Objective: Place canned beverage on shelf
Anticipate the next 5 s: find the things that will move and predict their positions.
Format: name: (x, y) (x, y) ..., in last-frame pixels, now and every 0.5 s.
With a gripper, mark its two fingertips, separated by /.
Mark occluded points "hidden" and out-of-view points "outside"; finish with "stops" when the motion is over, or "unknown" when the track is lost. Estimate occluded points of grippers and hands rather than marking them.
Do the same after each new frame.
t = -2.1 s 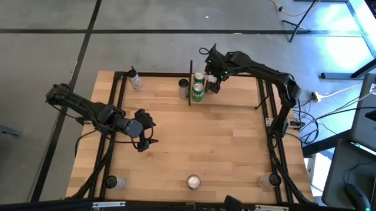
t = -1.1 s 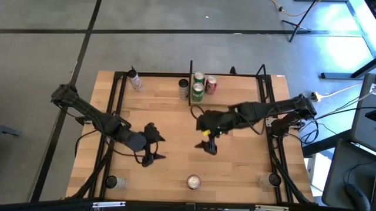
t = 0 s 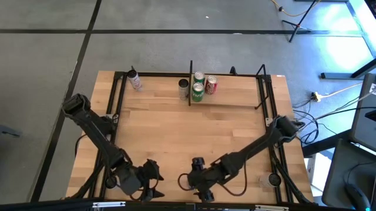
robot's left gripper: (164, 180)/(164, 195) (164, 180)/(165, 194) (158, 159)/(160, 173) (151, 137)/(151, 151) (146, 131)/(146, 147) (146, 129)/(147, 144) (146, 131)/(147, 146) (147, 130)/(148, 145) (152, 111)/(158, 124) (162, 93)/(166, 105) (178, 80)/(181, 90)
robot's right gripper: (194, 193)/(190, 176) (193, 187)/(191, 172) (191, 168)/(192, 156) (202, 115)/(207, 106) (207, 94)/(213, 87) (207, 95)/(213, 88) (207, 96)/(215, 86) (210, 93)/(218, 84) (216, 95)/(222, 85) (220, 100)/(226, 90) (220, 101)/(226, 90)

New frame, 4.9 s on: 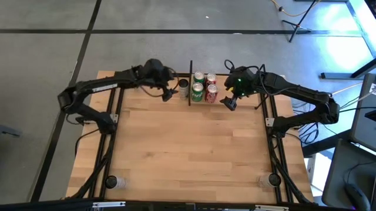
slim silver can with black top: (183, 89) (183, 89) (183, 89) (186, 103) (188, 117) (190, 128) (191, 129) (191, 130) (191, 130) (191, 130) hidden
robot's left gripper: (175, 80)/(178, 92) (182, 80)/(185, 90) (183, 83)/(185, 90) (176, 90)/(177, 96) (186, 118)/(187, 126) (192, 124)/(192, 132) (195, 123)/(195, 134) (192, 119)/(192, 132) (166, 114)/(167, 127) stops
robot's right gripper: (220, 101)/(226, 90) (220, 101)/(226, 90) (220, 102)/(225, 91) (217, 104)/(222, 94) (210, 125)/(214, 113) (206, 132)/(210, 119) (205, 133)/(209, 120) (201, 131)/(204, 119) (187, 131)/(191, 119) (188, 134)/(193, 121) (188, 133)/(191, 126)

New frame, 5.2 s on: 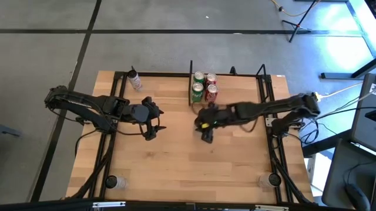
slim silver can with black top: hidden (226, 100) (231, 87) (227, 84) (224, 82) stops
robot's left gripper: (164, 114)/(166, 127) (165, 109)/(167, 122) (164, 105)/(168, 117) (164, 101)/(168, 113) (164, 101)/(168, 113) (164, 101)/(168, 112) (163, 99)/(168, 110) (162, 96)/(168, 108) (167, 101)/(171, 112) (169, 113)/(172, 124) (160, 134)/(159, 147)
robot's right gripper: (196, 127)/(199, 119) (222, 103)/(224, 95) (230, 87)/(231, 80) (225, 80)/(226, 74) (222, 81)/(223, 74) (222, 82)/(224, 74) (223, 82)/(224, 73) (226, 78)/(227, 69) (226, 75)/(227, 66) (216, 98)/(214, 87) (206, 119)/(204, 107)

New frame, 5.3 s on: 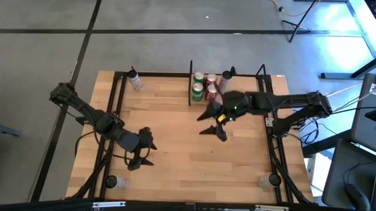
slim silver can with black top: (116, 182) (116, 182) (116, 182) hidden hidden hidden (124, 177) hidden hidden hidden hidden
robot's left gripper: (157, 150)/(153, 164) (151, 167)/(147, 181) (129, 173)/(129, 188) (112, 169)/(110, 187) (113, 173)/(110, 191) (116, 173)/(114, 188) (127, 170)/(126, 180) (158, 143)/(157, 153) (180, 137)/(178, 146) (184, 143)/(181, 153) (185, 140)/(181, 155)
robot's right gripper: (199, 134)/(198, 122) (198, 149)/(196, 136) (196, 145)/(196, 133) (196, 143)/(196, 131) (196, 143)/(196, 131) (197, 143)/(197, 131) (202, 148)/(202, 136) (217, 157)/(217, 144) (233, 159)/(232, 147) stops

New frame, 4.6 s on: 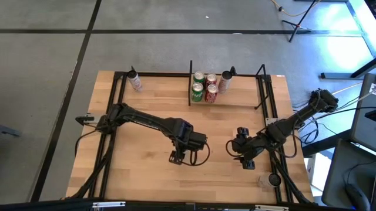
robot's left gripper: (184, 143)/(180, 155) (185, 138)/(181, 153) (159, 131)/(158, 148) (134, 138)/(135, 154) (134, 137)/(135, 152) (134, 138)/(134, 154) (134, 138)/(134, 153) (135, 137)/(135, 153) (135, 138)/(135, 154) (135, 138)/(136, 154) (142, 123)/(146, 138)
robot's right gripper: (234, 159)/(233, 147) (230, 159)/(229, 147) (209, 156)/(209, 144) (189, 141)/(192, 130) (185, 143)/(190, 132) (177, 152)/(181, 140) (177, 152)/(181, 141) (177, 153)/(180, 142) (178, 148)/(182, 140) (198, 130)/(203, 122) (226, 109)/(232, 103)

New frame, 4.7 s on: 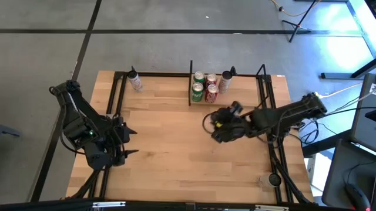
slim silver can with black top: (135, 81) (135, 81) (135, 81) (135, 81) (135, 81) (135, 81) (135, 81) (135, 81) (135, 81) (135, 81) (140, 87)
robot's left gripper: (138, 134)/(139, 150) (145, 115)/(150, 129) (152, 97)/(160, 109) (154, 92)/(162, 103) (155, 93)/(163, 104) (155, 93)/(163, 104) (152, 82)/(161, 91) (130, 67)/(142, 72) (128, 70)/(139, 74) (128, 73)/(139, 78) (133, 78)/(140, 82)
robot's right gripper: (211, 121)/(217, 113) (230, 101)/(236, 96) (232, 91)/(237, 86) (223, 89)/(228, 85) (221, 89)/(228, 83) (222, 87)/(232, 79) (217, 78)/(226, 70) (215, 78)/(224, 70) (214, 82)/(222, 73) stops

